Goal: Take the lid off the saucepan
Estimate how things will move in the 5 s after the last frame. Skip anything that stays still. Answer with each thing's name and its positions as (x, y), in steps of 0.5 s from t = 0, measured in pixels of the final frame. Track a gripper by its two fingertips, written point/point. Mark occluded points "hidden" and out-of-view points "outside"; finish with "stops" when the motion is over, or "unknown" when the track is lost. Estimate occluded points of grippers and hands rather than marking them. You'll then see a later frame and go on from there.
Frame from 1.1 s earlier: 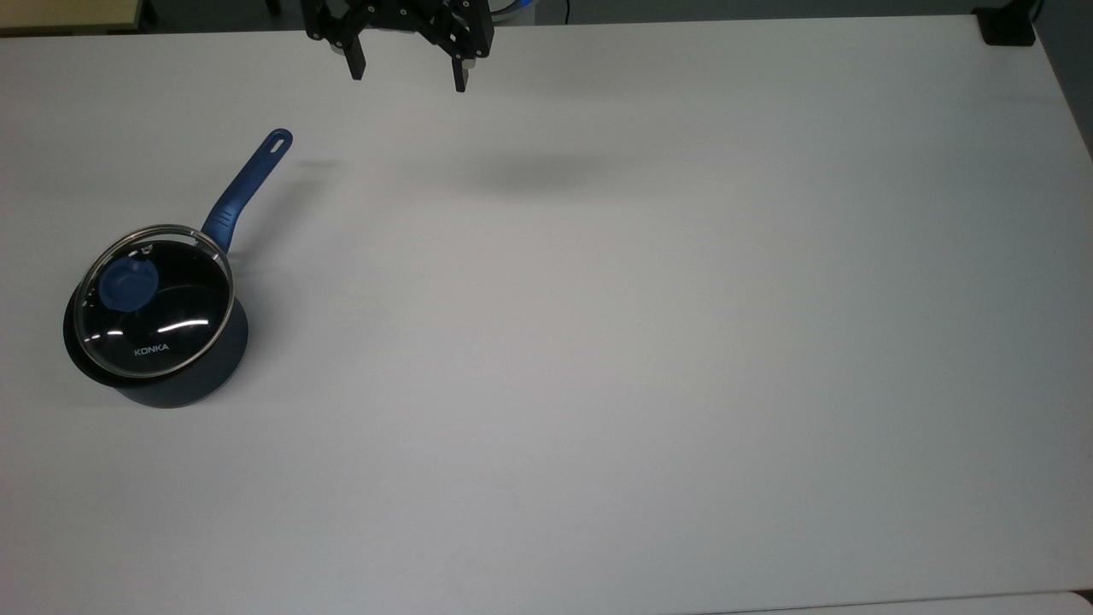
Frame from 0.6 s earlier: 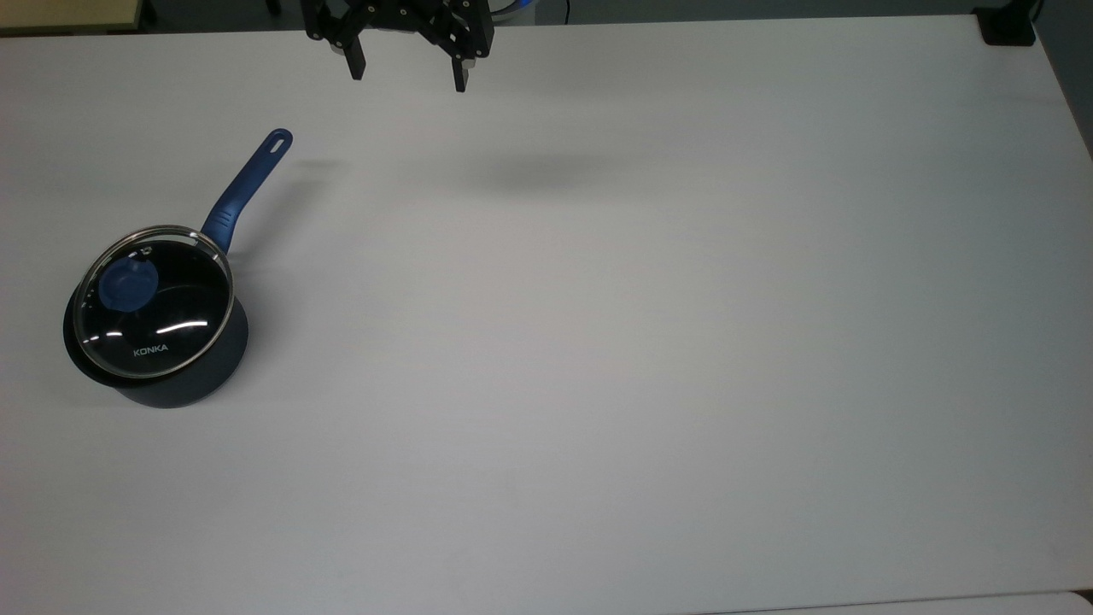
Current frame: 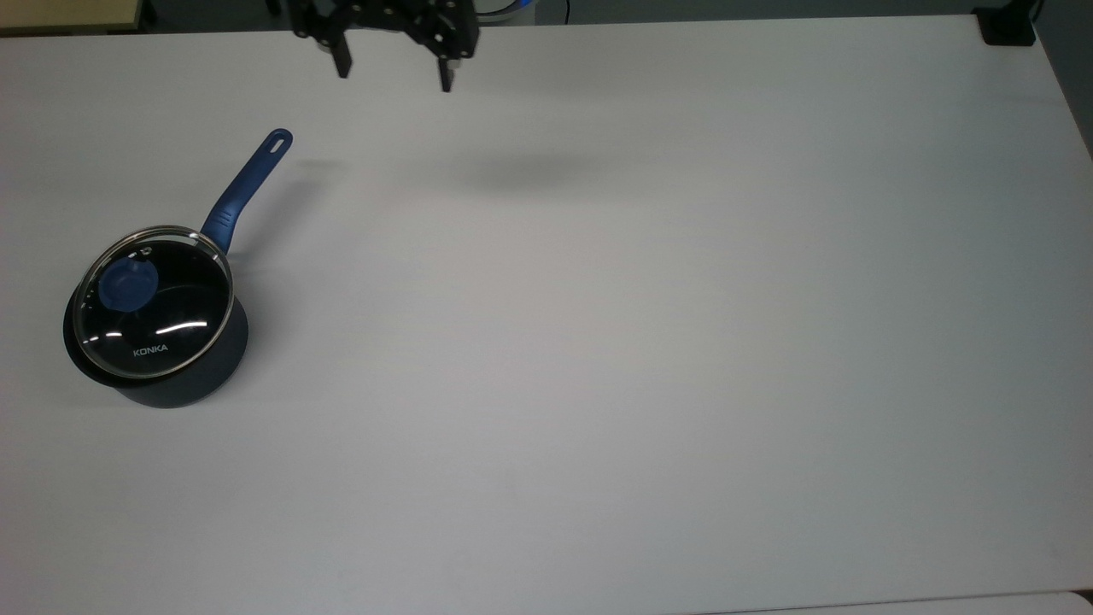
glass lid with blue knob: (152, 301) (152, 301) (152, 302) (148, 306) (146, 307) (139, 305) (134, 304) (210, 255) (377, 213) (400, 255) (400, 265)
gripper: (348, 72)/(442, 84) (185, 123)/(270, 153) (86, 204)/(155, 245) (89, 246)/(153, 287) (91, 260)/(154, 300) (103, 272)/(151, 304) (105, 275)/(147, 304) (157, 230)/(210, 255) (372, 173)/(425, 182) (376, 240)/(425, 248) (360, 237)/(430, 251)

